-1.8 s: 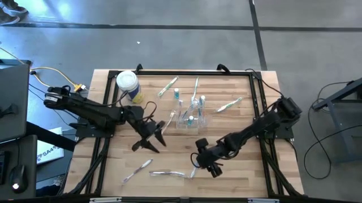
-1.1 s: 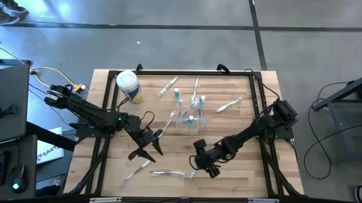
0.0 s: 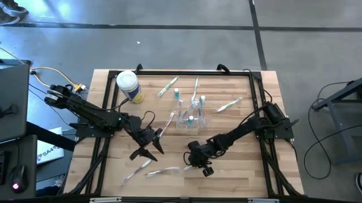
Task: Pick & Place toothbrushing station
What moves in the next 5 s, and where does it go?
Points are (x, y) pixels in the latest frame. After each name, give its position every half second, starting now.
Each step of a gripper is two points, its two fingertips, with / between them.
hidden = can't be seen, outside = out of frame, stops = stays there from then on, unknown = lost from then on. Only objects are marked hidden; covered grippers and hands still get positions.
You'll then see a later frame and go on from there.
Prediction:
wrapped white toothbrush: (200, 162) (207, 160) (213, 154) (221, 143) (221, 137) (214, 121) (208, 115) (203, 112) (200, 108) (196, 105) (197, 105)
robot's left gripper: (163, 155)/(157, 162) (163, 155)/(157, 162) (164, 154)/(158, 161) (164, 153)/(159, 160) (165, 152)/(160, 159) (166, 149)/(162, 156) (167, 148)/(163, 155) (165, 151)/(161, 159) (165, 152)/(161, 160) stops
robot's right gripper: (194, 168)/(194, 167) (198, 162)/(198, 161) (209, 153)/(209, 152) (220, 139)/(221, 138) (219, 137)/(219, 136) (213, 121)/(213, 120) (206, 117)/(206, 116) (204, 112)/(204, 111) (192, 111)/(192, 111) (195, 103)/(196, 103) (197, 104)/(198, 104)

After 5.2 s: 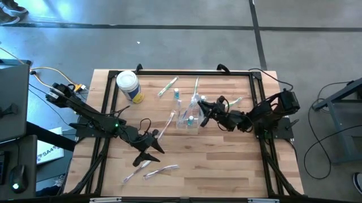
wrapped white toothbrush: (197, 104) (198, 109) (199, 112) (199, 113) (200, 114) (201, 113) stops
robot's left gripper: (164, 154)/(160, 162) (164, 154)/(160, 162) (164, 154)/(160, 162) (164, 154)/(160, 162) (164, 154)/(160, 162) (164, 154)/(160, 162) (164, 153)/(160, 161) (166, 148)/(163, 157) (164, 143)/(161, 152) (159, 138)/(157, 147) (158, 138)/(155, 146)
robot's right gripper: (198, 102)/(198, 102) (197, 108)/(198, 107) (198, 111)/(199, 111) (196, 114)/(197, 113) (196, 117)/(197, 116) (197, 118)/(202, 111) (209, 121)/(216, 114) (225, 110)/(233, 103) (227, 88)/(235, 81) (217, 88)/(223, 80) (228, 94)/(231, 86)

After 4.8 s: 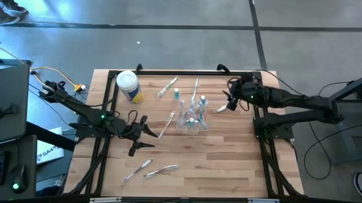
wrapped green toothbrush: (229, 105) (229, 105) (229, 105) (229, 105) (231, 104) (235, 101) (245, 93) (231, 83) (205, 99) (184, 117) (180, 122)
robot's left gripper: (158, 138)/(155, 146) (160, 130)/(158, 139) (161, 125)/(160, 133) (161, 124)/(160, 132) (161, 123)/(160, 132) (161, 124)/(159, 132) (161, 123)/(160, 131) (163, 123)/(161, 132) (164, 123)/(162, 131) (162, 131)/(158, 137) (167, 119)/(165, 126)
robot's right gripper: (223, 90)/(227, 82) (230, 101)/(233, 93) (231, 106)/(232, 99) (231, 109)/(230, 102) (230, 108)/(230, 107) (237, 103)/(237, 103) (245, 89)/(245, 89) (229, 80)/(229, 80) (204, 98)/(204, 98) (184, 115)/(184, 115) (179, 123)/(179, 123)

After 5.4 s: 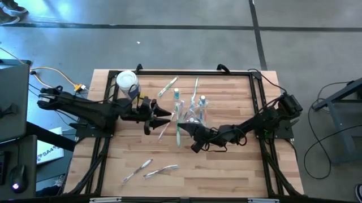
wrapped green toothbrush: (178, 125) (178, 124) (179, 123) (179, 122) (178, 120) (177, 117) (176, 115) (172, 117) (174, 114) (181, 110) (183, 112)
robot's left gripper: (172, 114)/(171, 121) (176, 111)/(174, 118) (184, 115)/(182, 122) (184, 111)/(183, 119) (184, 114)/(184, 115) (184, 114)/(184, 114) (180, 115)/(180, 116) (174, 111)/(174, 112) (179, 112)/(179, 112) (186, 112)/(186, 113) (187, 112)/(186, 113)
robot's right gripper: (179, 124)/(179, 124) (178, 122)/(178, 122) (179, 121)/(179, 121) (180, 122)/(180, 122) (180, 122)/(180, 122) (183, 126)/(183, 126) (204, 106)/(205, 106) (236, 80)/(236, 80) (223, 89)/(224, 88) (220, 92)/(220, 92) (218, 96)/(218, 96)

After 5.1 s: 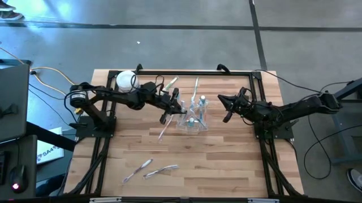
robot's right gripper: (217, 96)/(218, 96) (215, 98)/(215, 98) (215, 97)/(215, 97) (215, 97)/(215, 97) (215, 98)/(215, 98) (214, 100)/(214, 100) (212, 104)/(213, 101) (212, 104)/(214, 99) stops

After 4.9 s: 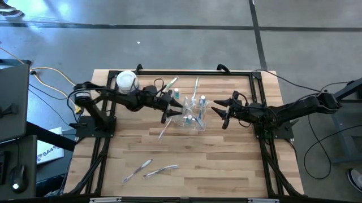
robot's left gripper: (183, 108)/(182, 114) (177, 102)/(177, 109) (172, 89)/(172, 96) (172, 81)/(171, 88) (176, 85)/(174, 91) (176, 86)/(175, 91) (177, 85)/(176, 91) (177, 85)/(176, 91) (177, 86)/(176, 91) (177, 89)/(176, 95) (177, 89)/(176, 95)
robot's right gripper: (211, 107)/(213, 102) (211, 107)/(213, 102) (211, 109)/(213, 103) (210, 112)/(211, 107) stops

